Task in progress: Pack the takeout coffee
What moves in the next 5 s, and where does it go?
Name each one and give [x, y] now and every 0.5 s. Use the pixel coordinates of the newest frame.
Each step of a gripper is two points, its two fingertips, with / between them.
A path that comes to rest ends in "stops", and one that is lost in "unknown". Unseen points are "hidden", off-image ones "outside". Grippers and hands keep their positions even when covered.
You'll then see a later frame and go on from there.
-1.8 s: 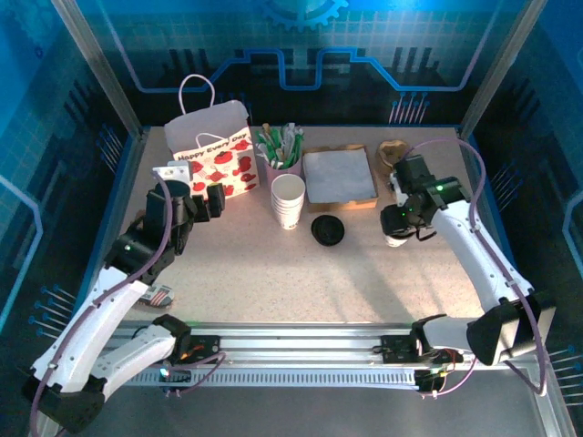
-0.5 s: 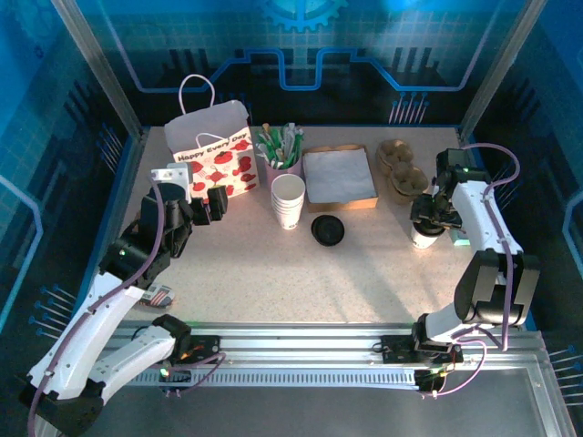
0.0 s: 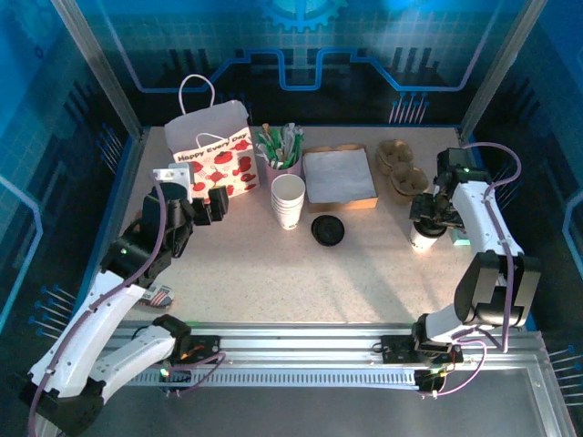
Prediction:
robot's left gripper: [179, 191]/[218, 189] [181, 192]/[220, 190] [198, 193]/[234, 194] [241, 181]/[265, 181] [262, 190]/[277, 189] [268, 187]/[274, 187] [270, 186]/[271, 186] [271, 180]/[271, 180] [269, 178]/[269, 178] [269, 178]/[269, 177] [268, 183]/[269, 183]
robot's right gripper: [418, 218]/[447, 225] [420, 204]/[451, 210] [340, 212]/[368, 203] [337, 220]/[366, 212] [344, 217]/[374, 208] [342, 220]/[371, 210] [341, 221]/[369, 211] [339, 222]/[367, 212] [336, 223]/[363, 214] [319, 216]/[342, 213] [305, 195]/[317, 206]

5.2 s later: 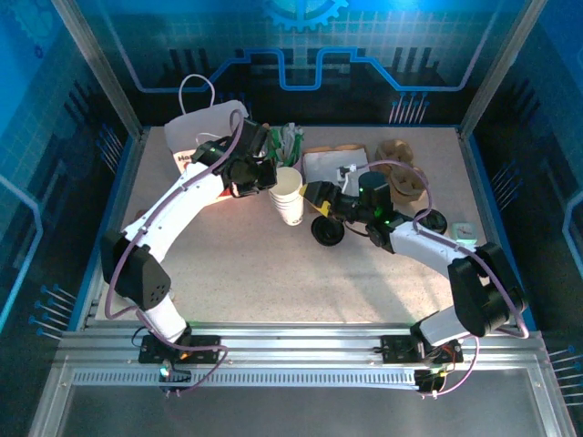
white paper cup: [287, 189] [287, 189] [285, 191] [284, 191] [284, 187] [280, 164] [268, 180] [267, 234] [279, 259] [283, 261] [283, 264]
robot's left gripper: [269, 183]/[269, 182] [269, 183]/[269, 183] [267, 185]/[268, 184] [267, 185]/[267, 184] [266, 184]/[267, 184] [262, 166]/[262, 166] [240, 155]/[240, 155] [245, 238]/[245, 238] [261, 251]/[262, 251] [266, 253]/[266, 253] [265, 254]/[268, 254]
robot's right gripper: [301, 192]/[312, 202] [298, 198]/[309, 208] [298, 196]/[308, 205] [296, 197]/[305, 206] [297, 199]/[306, 209] [298, 204]/[309, 213] [301, 198]/[317, 202] [321, 222]/[347, 217] [324, 236]/[349, 228] [323, 239]/[346, 231] [322, 239]/[344, 231]

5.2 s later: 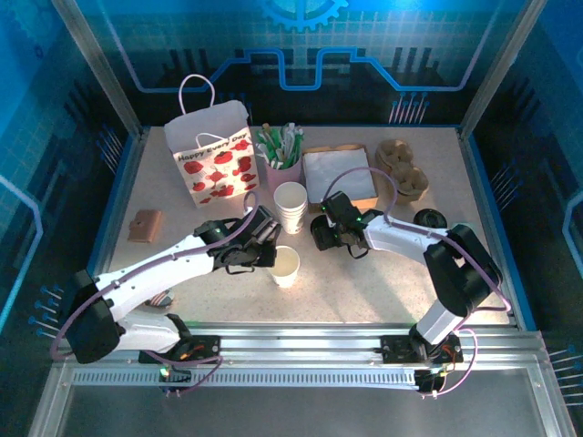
robot's left gripper: [266, 254]/[269, 254] [258, 246]/[268, 247] [256, 244]/[267, 245] [254, 244]/[265, 246] [254, 244]/[265, 245] [253, 244]/[264, 245] [252, 244]/[264, 245] [251, 244]/[262, 245] stops
robot's right gripper: [322, 238]/[343, 231] [322, 237]/[342, 229] [319, 229]/[341, 221] [321, 230]/[341, 223] [320, 228]/[342, 220] [323, 224]/[346, 217] [322, 227]/[344, 222] [322, 228]/[346, 220] [318, 224]/[342, 214] stops

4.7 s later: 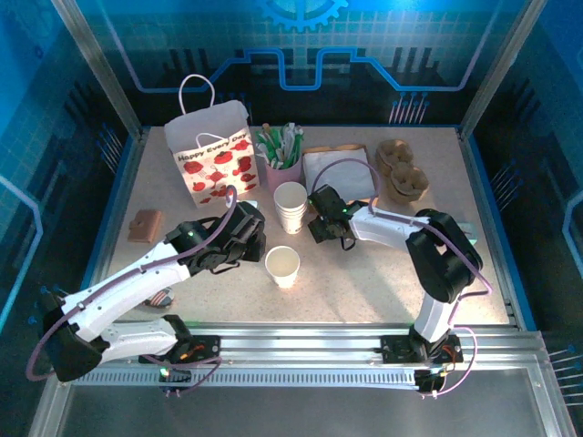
black plastic lid: [331, 223] [332, 221] [334, 220] [340, 218] stops
robot's left gripper: [248, 241]/[259, 243] [248, 241]/[259, 243] [249, 241]/[260, 243] [290, 207]/[301, 207] [331, 192]/[342, 189] [343, 192]/[352, 186] [342, 192]/[351, 185] [340, 194]/[348, 188] [337, 198]/[345, 192] [332, 198]/[340, 192] [332, 196]/[339, 190]
robot's right gripper: [320, 229]/[342, 218] [321, 228]/[340, 218] [324, 222]/[344, 215] [337, 220]/[353, 223] [340, 216]/[353, 221] stops

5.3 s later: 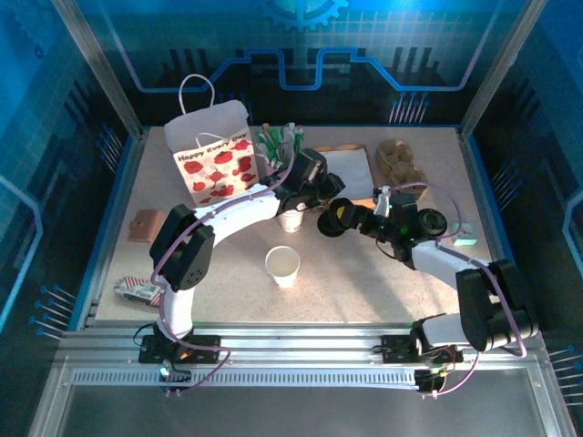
black plastic lid: [342, 214] [343, 213] [344, 212] [346, 209] [336, 215] [309, 234] [286, 251] [284, 260] stops
robot's left gripper: [333, 195]/[340, 188] [335, 196]/[343, 190] [336, 196]/[343, 190] [333, 196]/[341, 190] [331, 149]/[344, 142] [245, 142]/[271, 144] [182, 179]/[214, 181] stops
robot's right gripper: [341, 212]/[353, 217] [342, 211]/[353, 216] [344, 211]/[355, 216] [344, 207]/[355, 212] [345, 210]/[357, 214] [320, 221]/[336, 218] [283, 259]/[299, 246] [281, 265]/[297, 249] [279, 264]/[295, 248] stops

